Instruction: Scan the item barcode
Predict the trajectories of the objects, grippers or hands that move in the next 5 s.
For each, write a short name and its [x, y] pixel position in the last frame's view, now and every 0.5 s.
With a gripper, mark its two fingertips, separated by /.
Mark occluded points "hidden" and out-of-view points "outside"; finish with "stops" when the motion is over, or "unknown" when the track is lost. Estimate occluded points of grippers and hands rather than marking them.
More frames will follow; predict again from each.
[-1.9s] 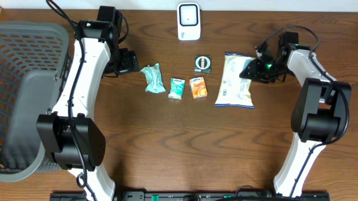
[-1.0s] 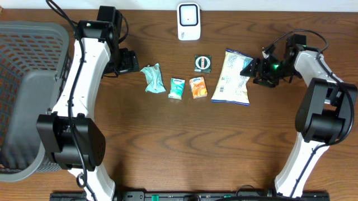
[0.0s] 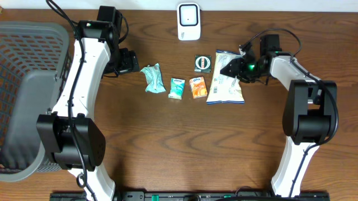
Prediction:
large cream snack bag: [226, 77] [225, 63] [225, 48] [213, 44] [201, 44] [199, 44] [199, 45] [199, 46] stops
robot's right gripper: [222, 72]/[229, 76] [223, 68]/[223, 68] [225, 43]/[225, 43] [206, 44]/[206, 44] [193, 43]/[193, 43] [193, 43]/[193, 43] [193, 44]/[193, 44] stops

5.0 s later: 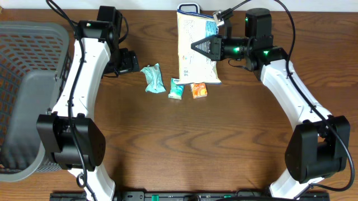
large cream snack bag: [197, 48] [201, 51] [211, 55] [250, 62] [264, 74] [254, 86] [246, 89] [244, 88] [243, 86] [241, 64] [221, 24]
robot's right gripper: [193, 46]/[193, 46] [193, 46]/[193, 46] [207, 51]/[207, 51] [255, 59]/[255, 59] [266, 75]/[271, 74] [230, 79]/[243, 75] [242, 69]/[259, 67] [243, 86]/[259, 85] [246, 88]/[246, 88] [244, 70]/[245, 70] [226, 12]/[227, 12]

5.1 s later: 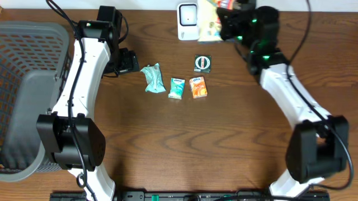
large cream snack bag: [215, 16] [199, 5] [192, 3] [205, 6] [261, 19] [314, 42] [328, 51] stops
robot's right gripper: [217, 9]/[217, 9] outside outside [198, 1]/[199, 1] [273, 14]/[274, 14] [313, 46]/[343, 47] [272, 34]/[297, 37] [219, 52]/[238, 54] [194, 79]/[210, 79] [195, 88]/[204, 89] [196, 91]/[196, 91]

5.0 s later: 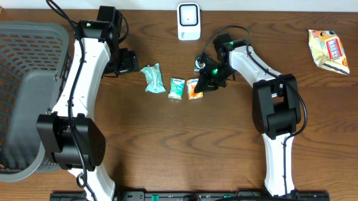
orange tissue pack: [195, 89] [204, 78] [208, 77] [209, 71] [203, 65] [196, 66] [198, 66] hidden hidden hidden hidden
robot's right gripper: [196, 91]/[196, 91] [204, 79]/[204, 79] [211, 80]/[211, 80] [209, 72]/[209, 72] [204, 68]/[204, 68] [194, 69]/[194, 69] [197, 78]/[197, 78] [205, 45]/[205, 45] [197, 9]/[197, 9] [201, 6]/[201, 6] [196, 13]/[196, 13]

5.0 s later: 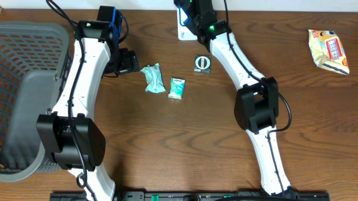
orange tissue pack: hidden hidden [293, 44] [305, 59] [293, 55] stops
teal tissue pack: [177, 89] [177, 89] [177, 89] [177, 89] [177, 89] [177, 89] [176, 89] [177, 88] [191, 67] [195, 62] [191, 64]
robot's right gripper: [196, 13]/[196, 13] [207, 19]/[207, 19] [285, 31]/[285, 31] [283, 52]/[307, 54] [237, 42]/[248, 49] [184, 80]/[195, 81] [172, 84]/[182, 86] [176, 92]/[176, 92] [194, 64]/[194, 64] [196, 60]/[196, 60] [193, 62]/[193, 62]

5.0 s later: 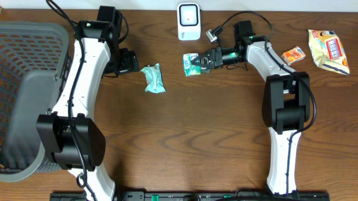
teal tissue pack: [191, 64] [197, 38] [193, 20] [192, 12] hidden hidden [312, 49] stops
crinkled mint-green pouch: [153, 78] [153, 78] [153, 78] [153, 78] [153, 78] [153, 78] [153, 78] [153, 78] [153, 78] [154, 79] [169, 83]
robot's right gripper: [193, 62]/[193, 62] [202, 25]/[202, 25] [196, 10]/[196, 10] [197, 11]/[197, 11] [269, 7]/[269, 7] [306, 34]/[332, 33] [266, 35]/[289, 34] [212, 43]/[227, 41] [163, 60]/[180, 56] [151, 80]/[162, 79] [166, 87]/[172, 86]

